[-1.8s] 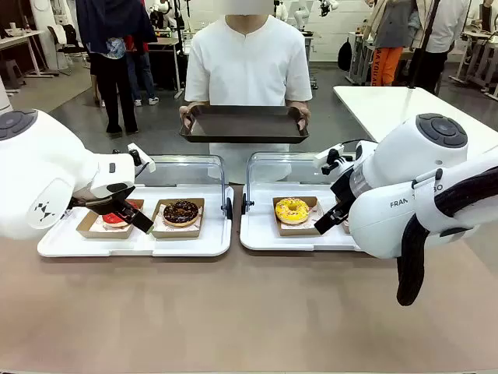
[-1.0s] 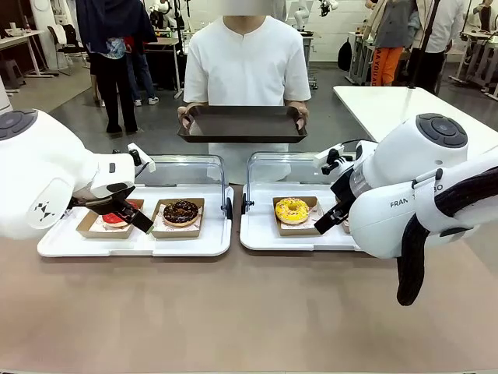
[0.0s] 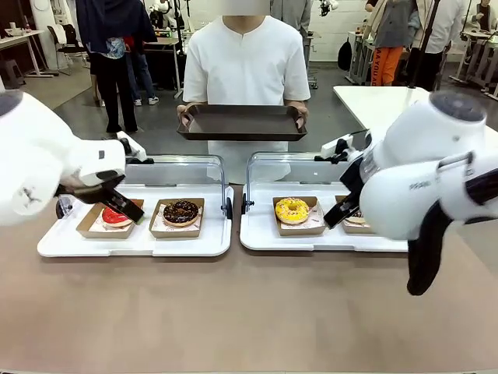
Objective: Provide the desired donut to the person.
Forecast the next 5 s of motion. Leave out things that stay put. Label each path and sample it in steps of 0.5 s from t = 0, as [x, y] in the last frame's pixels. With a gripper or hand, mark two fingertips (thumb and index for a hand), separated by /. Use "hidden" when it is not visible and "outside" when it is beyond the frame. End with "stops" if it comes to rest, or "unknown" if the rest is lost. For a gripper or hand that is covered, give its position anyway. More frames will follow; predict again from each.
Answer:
hand on the right: [299, 110]/[300, 126] [299, 109]/[300, 126] [298, 109]/[299, 125] [298, 108]/[299, 125] [298, 108]/[300, 124] [298, 108]/[300, 124] [296, 107]/[298, 123] [295, 107]/[297, 124] [296, 101]/[301, 112] [299, 82]/[312, 82] [295, 95]/[307, 100]
robot's left gripper: [140, 221]/[114, 205] [103, 175]/[72, 158] [94, 160]/[62, 143] [95, 160]/[63, 143] [64, 136]/[56, 126] [16, 127]/[24, 122] outside outside stops
robot's right gripper: [356, 208]/[329, 225] [395, 166]/[362, 181] [403, 152]/[368, 168] [403, 154]/[370, 168] [451, 129]/[453, 124] [495, 102]/outside outside outside stops

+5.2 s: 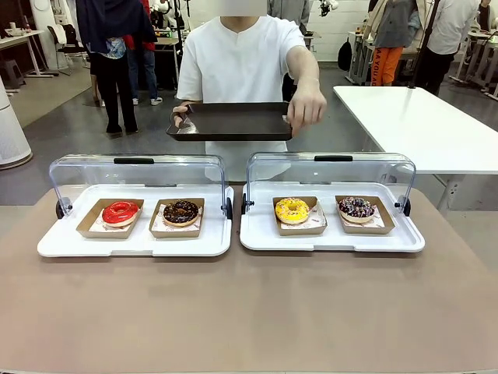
hand on the right: [289, 119]/[294, 136] [292, 122]/[296, 147] [290, 123]/[295, 150] [285, 123]/[290, 150] [284, 123]/[288, 150] [284, 123]/[286, 149] [286, 122]/[286, 147] stops
robot's right gripper: outside outside outside outside outside [400, 145]/[406, 155] [360, 200]/[361, 222] [359, 206]/[361, 228] [358, 206]/[360, 228] [329, 216]/[333, 237] [316, 209]/[325, 230]

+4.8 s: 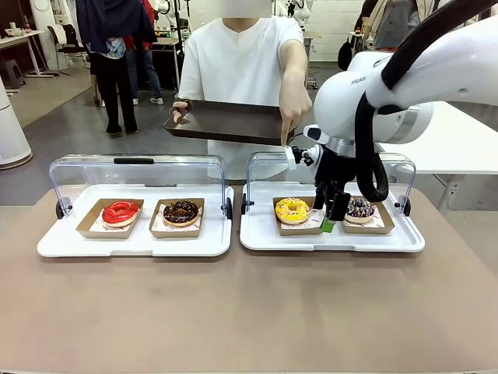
hand on the right: [283, 120]/[283, 146] [283, 120]/[283, 146] [283, 121]/[283, 147] [283, 121]/[284, 147] [283, 122]/[285, 147] [283, 122]/[284, 147] [287, 110]/[293, 125] [294, 106]/[303, 117] [291, 109]/[296, 125] [289, 111]/[292, 128] [289, 110]/[292, 126]
robot's right gripper: [317, 211]/[324, 232] [315, 208]/[324, 229] [315, 207]/[323, 228] [315, 211]/[321, 232] [314, 214]/[318, 235] [315, 212]/[318, 232] [314, 214]/[317, 234] [314, 216]/[317, 236] [315, 227]/[316, 237] [315, 231]/[316, 234] [315, 232]/[316, 233]

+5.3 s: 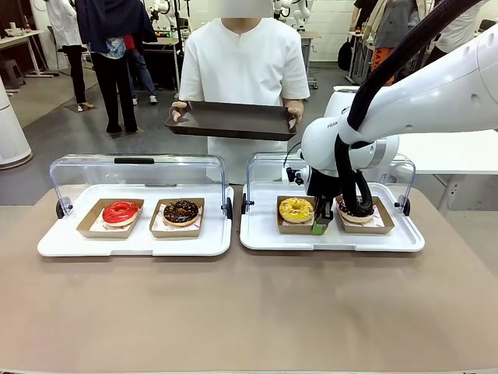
yellow donut in a paper box: [302, 214] [301, 216] [298, 221] [291, 218] [278, 189] [267, 164] [266, 161] [264, 159] [264, 158] [264, 158] [254, 141]
black serving tray: [232, 121] [231, 121] [231, 121] [231, 121] [231, 121] [232, 123] [233, 130] [233, 136] stops
hand on the left: [186, 104]/[176, 119] [186, 104]/[175, 119] [185, 104]/[175, 119] [185, 104]/[175, 119] [185, 105]/[176, 119] [183, 108]/[175, 122] [179, 114]/[170, 129] [174, 120]/[166, 136] stops
hand on the right: [289, 109]/[292, 125] [289, 109]/[291, 126] [289, 109]/[291, 126] [289, 108]/[291, 126] [290, 109]/[292, 127] [292, 111]/[294, 129] [296, 115]/[299, 135] [300, 118]/[304, 140] stops
robot's right gripper: [316, 232]/[316, 233] [317, 232]/[317, 233] [310, 237]/[310, 237] [309, 233]/[309, 233] [298, 199]/[298, 200] [282, 167]/[282, 167] [283, 166]/[284, 167] [283, 166]/[283, 166] [283, 166]/[283, 166] [283, 166]/[283, 166] [280, 162]/[280, 162]

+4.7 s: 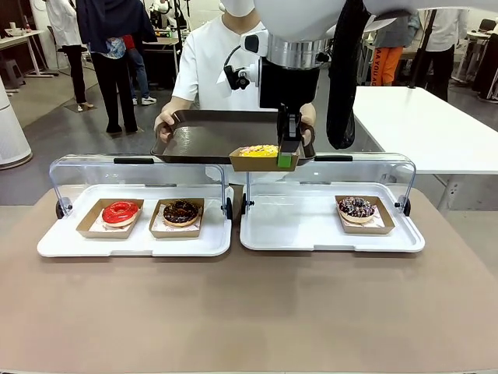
yellow donut in a paper box: [264, 158] [248, 129] [250, 105] [261, 107] [271, 114] [277, 126] [278, 133] stops
robot's right gripper: [283, 166]/[283, 166] [270, 140]/[270, 140] [270, 113]/[270, 113] [283, 107]/[283, 107] [289, 119]/[289, 120] [294, 132]/[294, 132] [293, 138]/[295, 146] [291, 132]/[293, 144] [290, 123]/[294, 142] [299, 117]/[302, 138] [341, 133]/[345, 160]

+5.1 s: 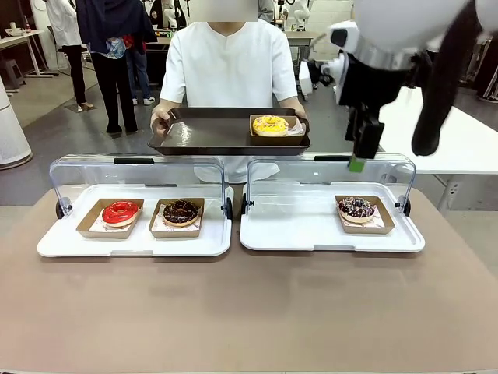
yellow donut in a paper box: [276, 130] [279, 123] [281, 123] [282, 125] [283, 127] [284, 128] [284, 128] [284, 127] [286, 125] [288, 124] [289, 120]
black serving tray: [230, 132] [236, 125] [242, 125] [244, 127] [245, 128] [246, 128] [246, 128] [247, 127] [249, 125] [251, 125] [251, 122]
hand on the left: [168, 118]/[160, 132] [178, 110]/[171, 124] [189, 112]/[182, 125] [192, 115]/[186, 128] [195, 116]/[188, 129] [195, 116]/[188, 129] [194, 116]/[187, 128] [189, 111]/[182, 125] [169, 83]/[161, 105] [110, 76]/[103, 96] [108, 126]/[99, 149]
hand on the right: [296, 113]/[303, 131] [296, 109]/[303, 124] [295, 110]/[302, 125] [296, 113]/[302, 127] [298, 114]/[303, 128] [299, 114]/[305, 128] [300, 114]/[305, 129] [300, 113]/[306, 128] [302, 112]/[308, 126] [303, 110]/[309, 125] [303, 108]/[310, 121]
robot's right gripper: [349, 141]/[352, 169] [354, 154]/[354, 183] [353, 154]/[355, 183] [354, 154]/[355, 183] [349, 149]/[352, 177] [382, 99]/[393, 120] [449, 105]/[468, 119] [462, 104]/[481, 115] stops

